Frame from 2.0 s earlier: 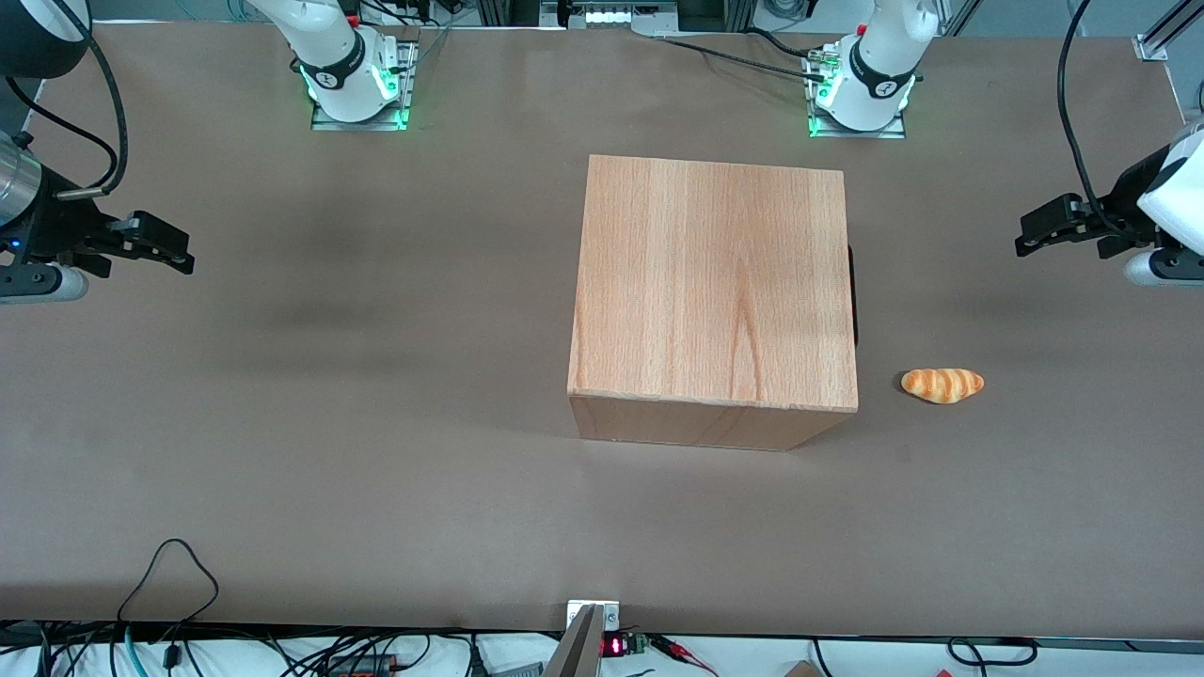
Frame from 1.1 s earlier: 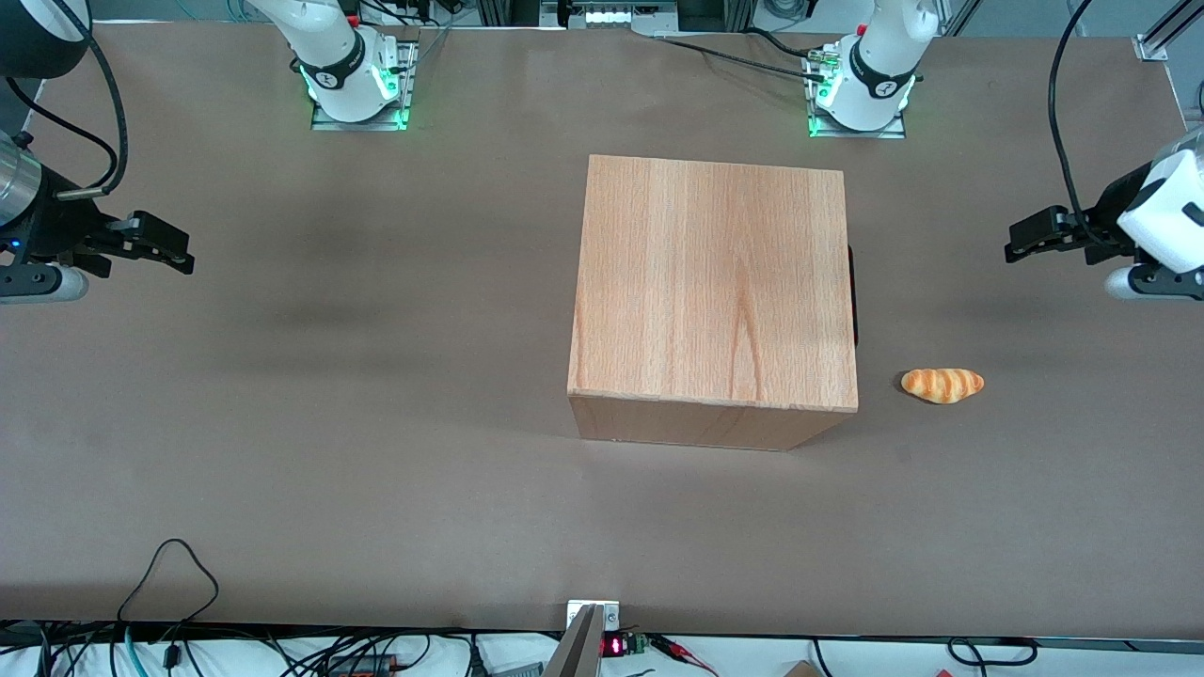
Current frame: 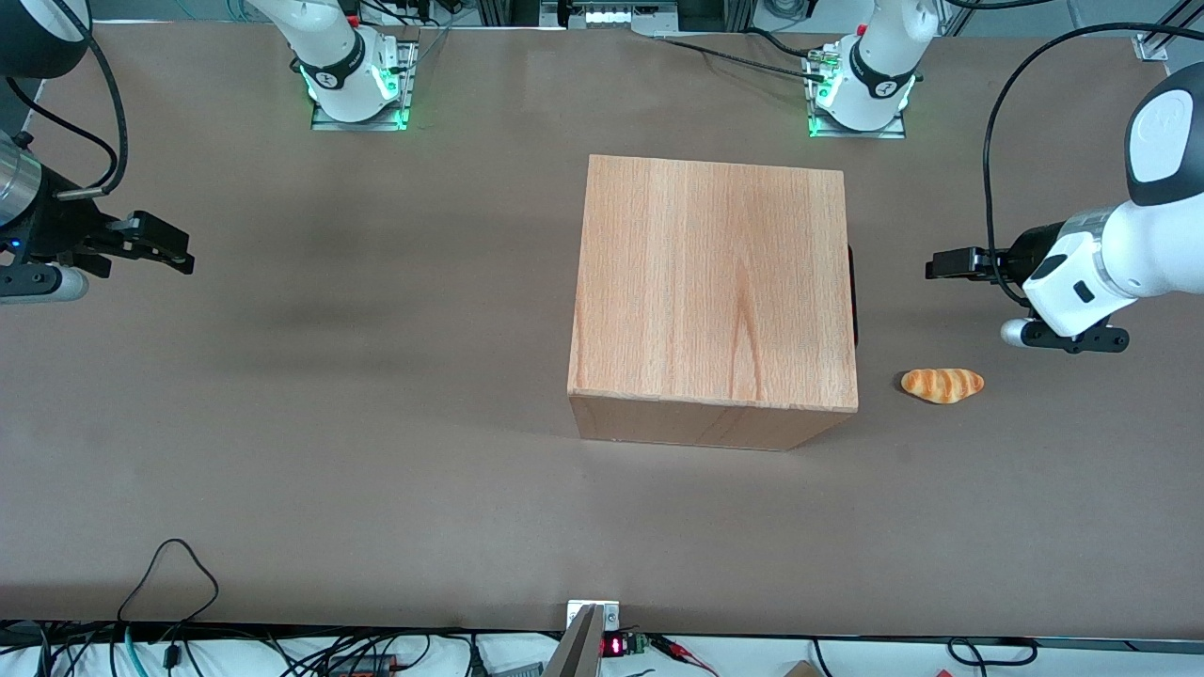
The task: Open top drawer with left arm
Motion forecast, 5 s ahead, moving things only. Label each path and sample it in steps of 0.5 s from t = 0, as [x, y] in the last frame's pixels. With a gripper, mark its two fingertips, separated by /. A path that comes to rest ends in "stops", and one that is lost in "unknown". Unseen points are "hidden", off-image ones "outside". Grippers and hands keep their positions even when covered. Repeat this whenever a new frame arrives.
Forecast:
wooden top drawer with black handle: [747, 308] [747, 308] [747, 308] [747, 308] [747, 308] [747, 308] [748, 308] [752, 308] [760, 308] [785, 309] [823, 311]
gripper: [929, 272]/[988, 277] [906, 281]/[962, 286] [883, 286]/[934, 294] [869, 295]/[918, 305] [856, 298]/[903, 308] [850, 297]/[898, 308] [847, 300]/[893, 310] [842, 303]/[888, 311] [849, 312]/[895, 319] [866, 321]/[911, 326] [915, 331]/[957, 330]

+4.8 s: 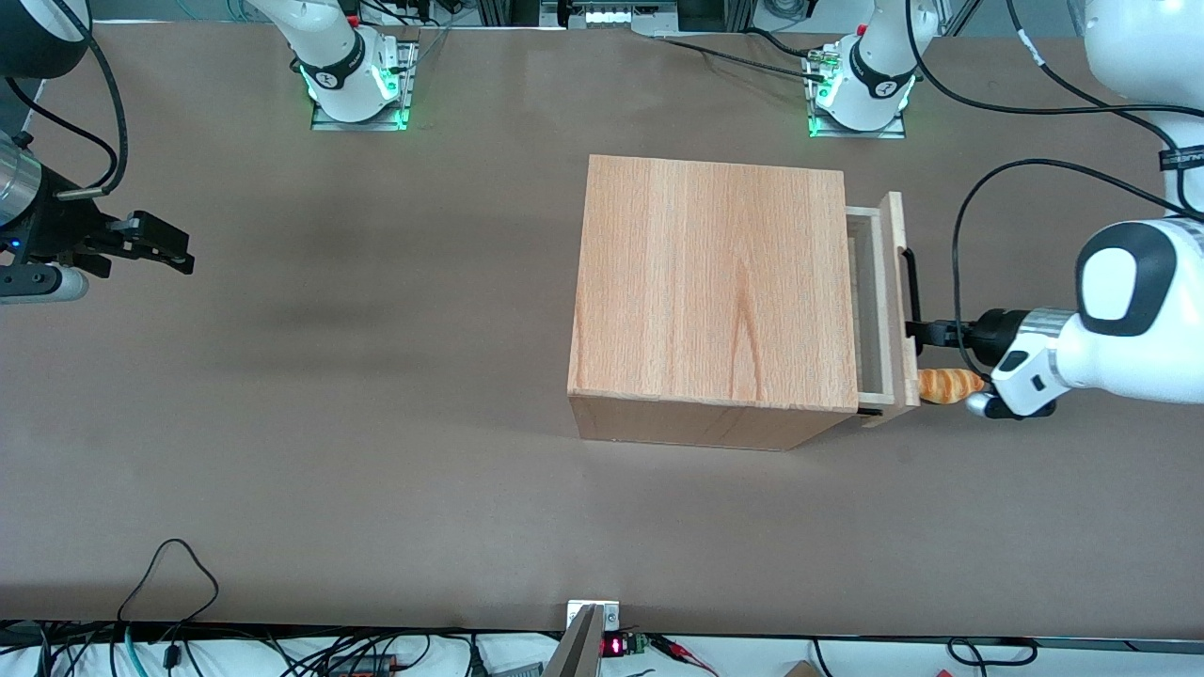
wooden top drawer with black handle: [811, 310] [845, 311] [878, 312] [912, 313] [934, 314] stops
gripper: [895, 328]/[939, 329] [950, 335]/[994, 332] [966, 336]/[1011, 334] [1000, 338]/[1044, 333] [1022, 339]/[1065, 332] [1027, 340]/[1069, 332] [1046, 349]/[1089, 340] [1063, 349]/[1104, 339] [1068, 339]/[1112, 332] [1070, 322]/[1120, 321] [1036, 308]/[1099, 313]

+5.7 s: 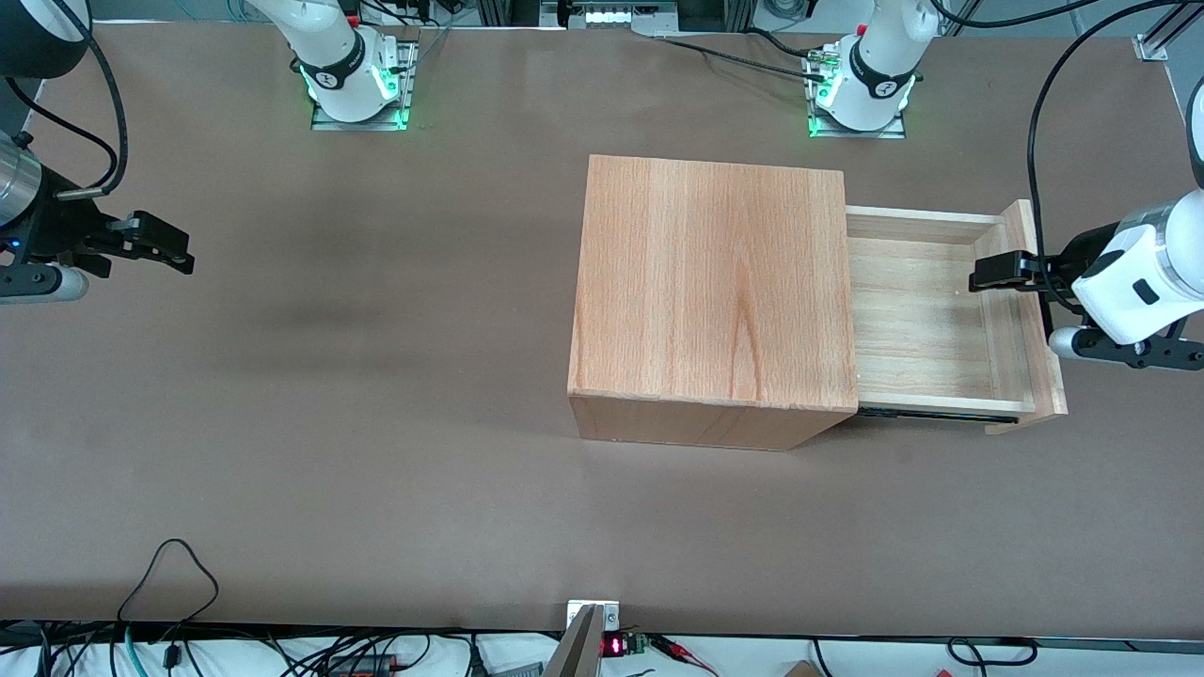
gripper: [973, 283]/[1043, 292] [980, 284]/[1050, 289] [1023, 291]/[1095, 293] [1031, 274]/[1103, 275] [1032, 269]/[1106, 271] [1028, 261]/[1102, 264] [1018, 245]/[1091, 249] [1010, 236]/[1084, 241] [1006, 236]/[1080, 241] [1010, 238]/[1084, 243] [1018, 239]/[1092, 243]

